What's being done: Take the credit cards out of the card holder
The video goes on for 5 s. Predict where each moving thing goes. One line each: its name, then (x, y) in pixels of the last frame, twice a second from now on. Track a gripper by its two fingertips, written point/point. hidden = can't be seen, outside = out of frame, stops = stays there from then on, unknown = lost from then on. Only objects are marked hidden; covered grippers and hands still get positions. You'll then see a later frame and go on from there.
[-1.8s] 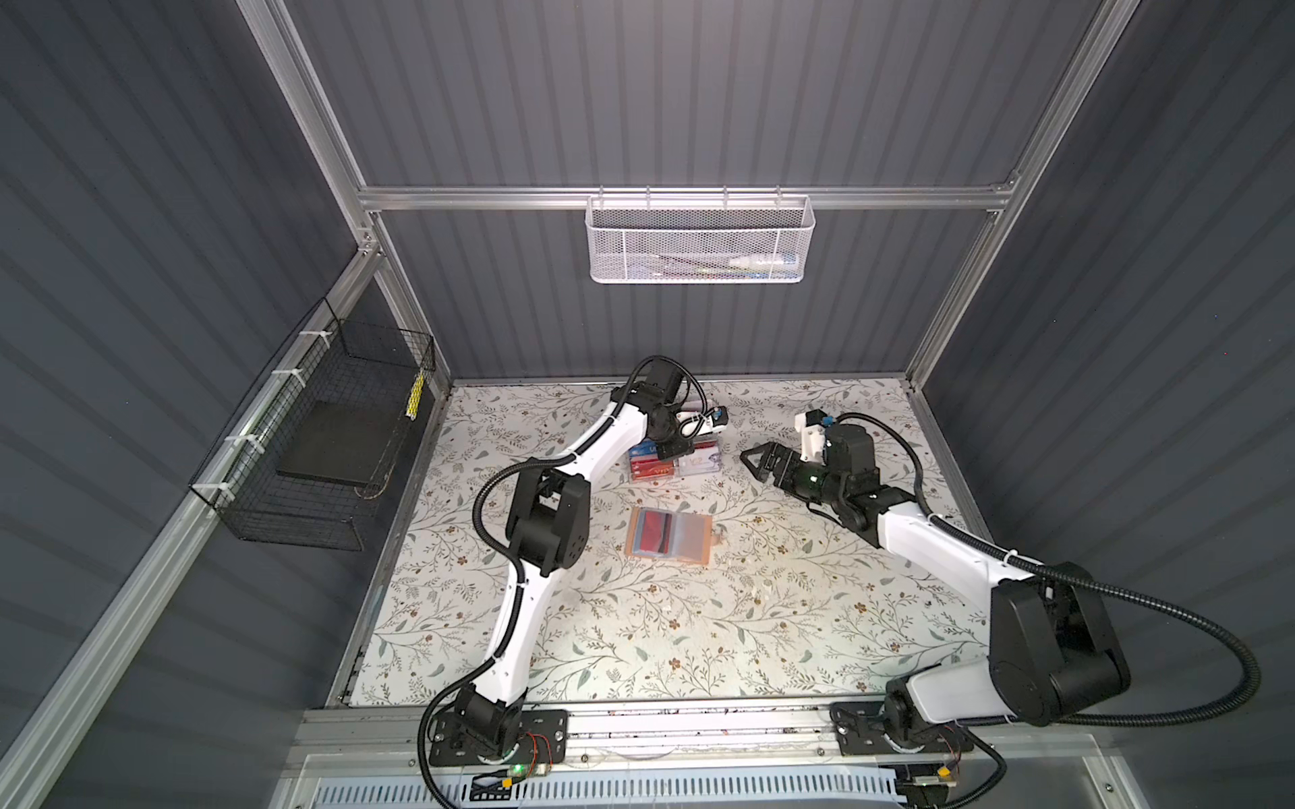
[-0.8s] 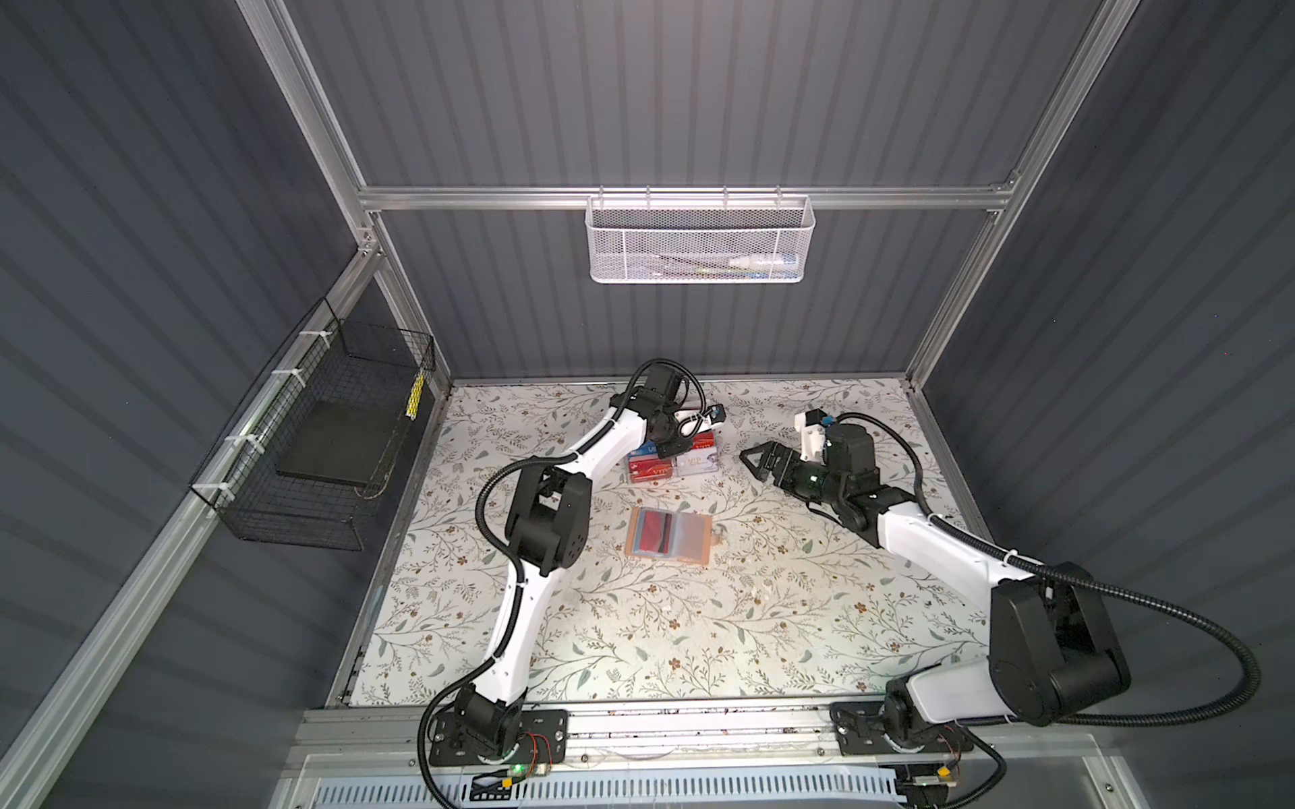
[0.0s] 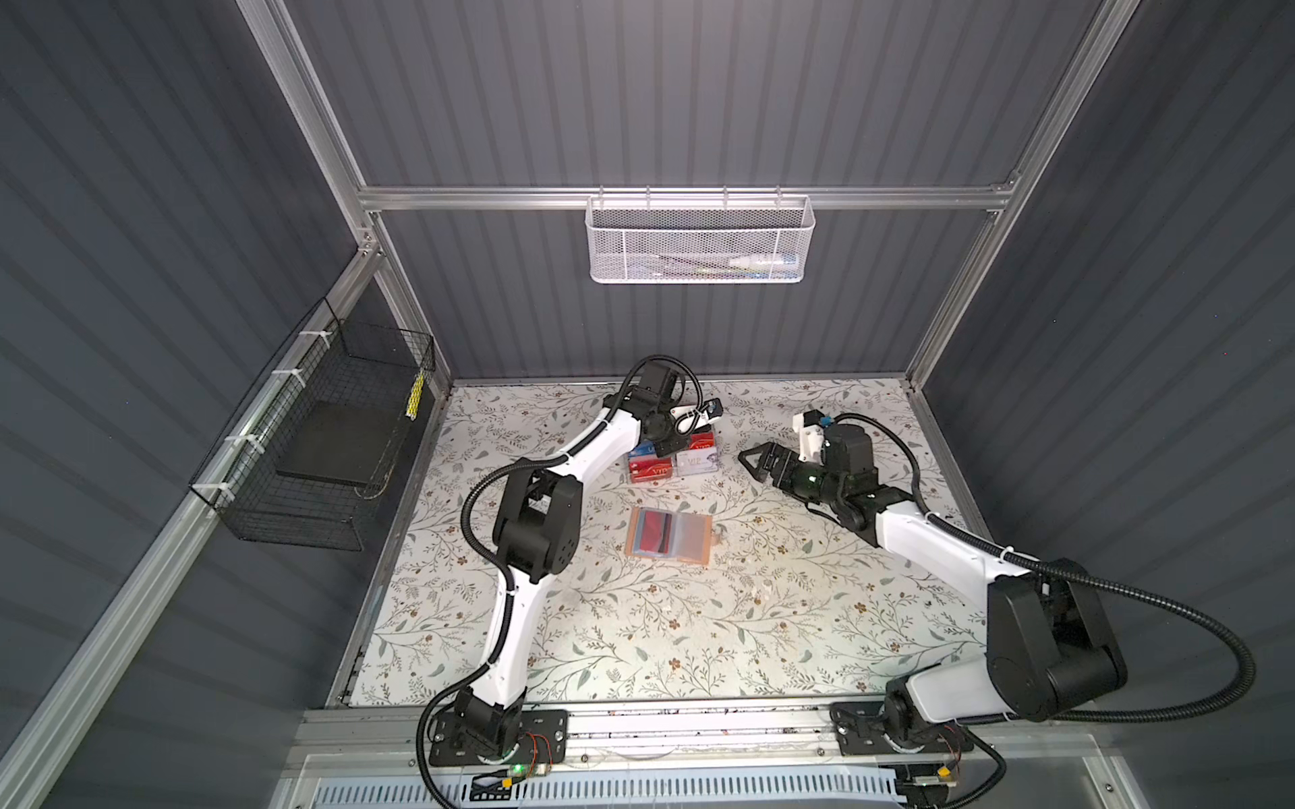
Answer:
robot's left gripper: (684, 429)/(688, 441) (675, 392)/(689, 417) (637, 375)/(675, 412) (602, 455)/(651, 466) (613, 510)/(657, 504) (632, 524)/(670, 511) (634, 533)/(670, 518) (642, 534)/(674, 517) stops
robot's right gripper: (741, 455)/(771, 471) (741, 455)/(771, 471) (720, 468)/(748, 480) (684, 492)/(716, 497) (678, 510)/(709, 513) (674, 524)/(706, 531) (675, 520)/(706, 531) stops

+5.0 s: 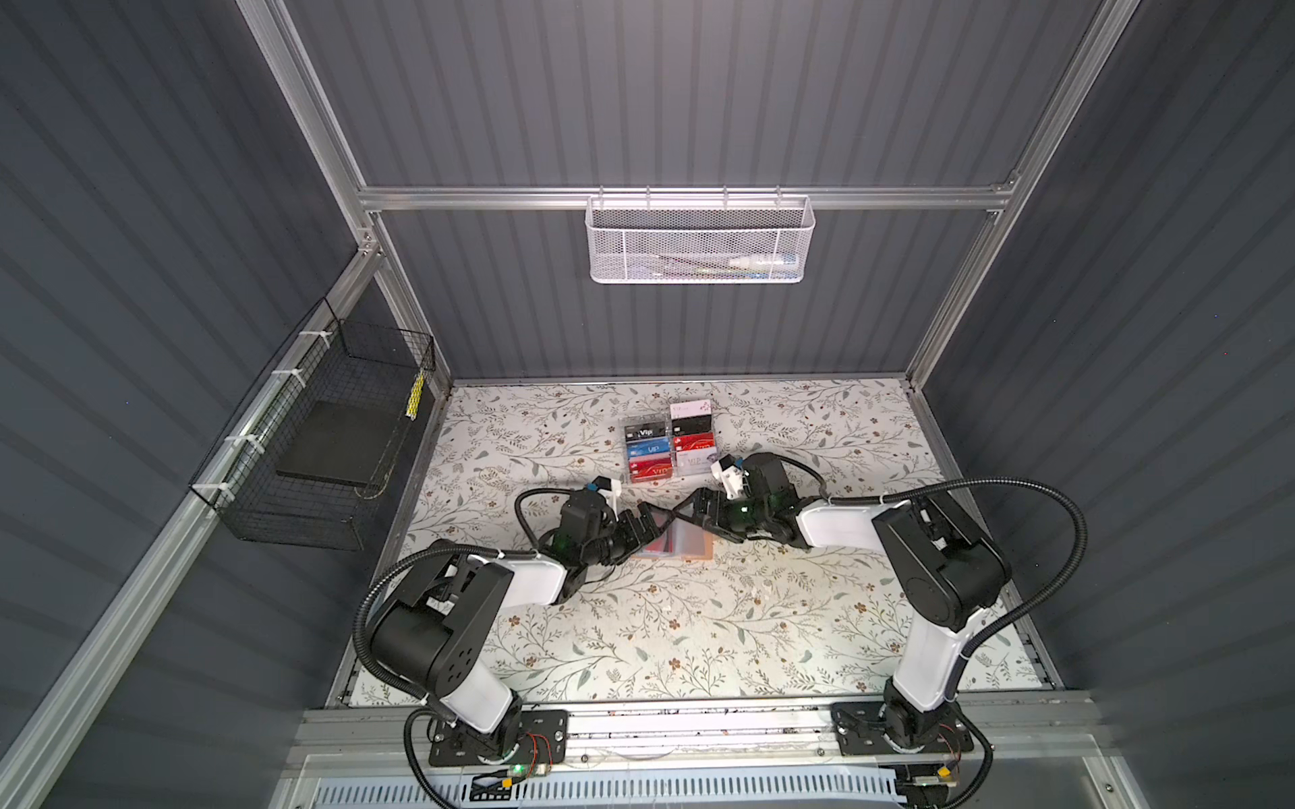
robot's left gripper: (647, 536)/(674, 516) (648, 536)/(674, 515) (657, 537)/(683, 517) (665, 535)/(692, 517) (672, 535)/(699, 518) (681, 530)/(709, 513) (676, 520)/(703, 502) (644, 534)/(668, 513) (644, 535)/(662, 511) stops
robot's right gripper: (673, 513)/(702, 526) (673, 512)/(701, 526) (678, 510)/(703, 527) (689, 507)/(709, 529) (705, 489)/(722, 513) (714, 486)/(730, 510) (716, 484)/(733, 507) (681, 510)/(702, 529) (668, 516)/(687, 532) (663, 523)/(680, 537) (661, 526)/(676, 538)

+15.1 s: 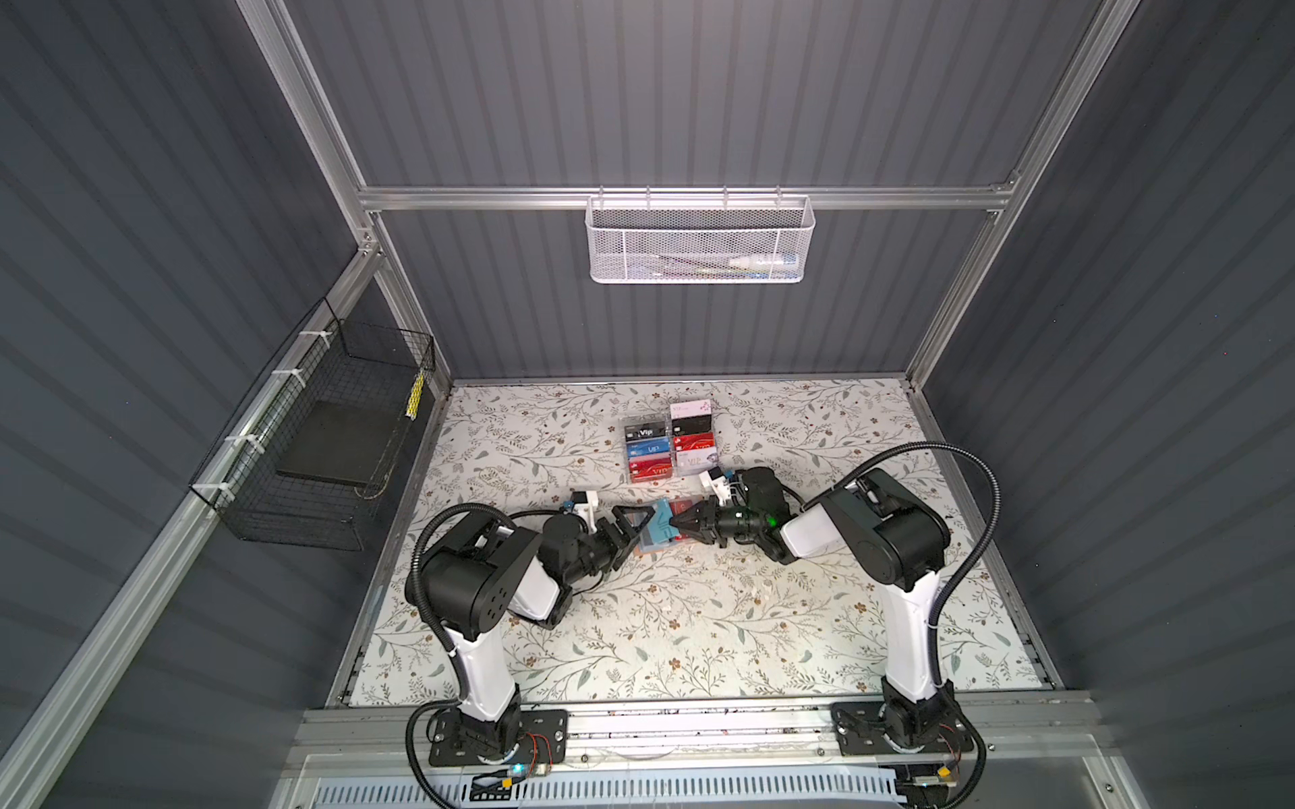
teal credit card: (660, 522) (661, 521) (668, 517) (684, 508) (716, 477) (743, 441) (732, 439) (719, 452) (720, 450) (703, 421) (665, 398)
robot's left gripper: (639, 537)/(653, 512) (639, 537)/(652, 512) (638, 538)/(651, 512) (637, 538)/(649, 512) (625, 539)/(643, 512) (615, 475)/(645, 454) (602, 463)/(630, 440) (613, 451)/(639, 430) (615, 445)/(640, 425) (609, 441)/(634, 420) (599, 457)/(619, 432)
robot's right gripper: (669, 522)/(671, 526) (670, 526)/(670, 527) (678, 520)/(679, 521) (691, 518)/(692, 518) (721, 484)/(723, 484) (758, 437)/(760, 437) (737, 439)/(739, 439) (725, 452)/(727, 452) (726, 458)/(727, 459) (707, 422)/(709, 421) (679, 404)/(680, 401)

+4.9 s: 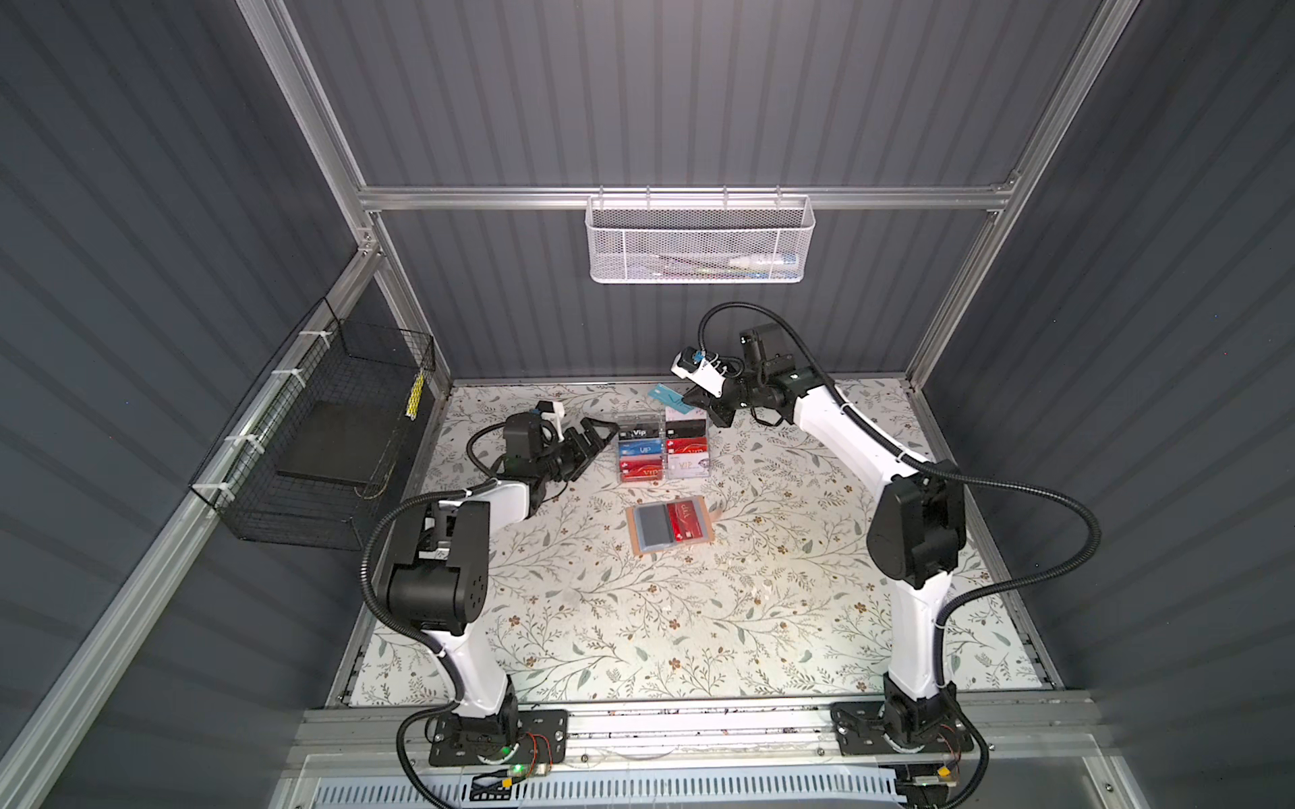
teal credit card: (670, 398) (637, 394) (635, 413) stops
robot's right gripper: (682, 402)/(683, 400) (651, 395)/(652, 393) (648, 414)/(648, 412) (647, 405)/(647, 403) (648, 416)/(648, 414) (652, 415)/(652, 413) (654, 411)/(655, 409) stops

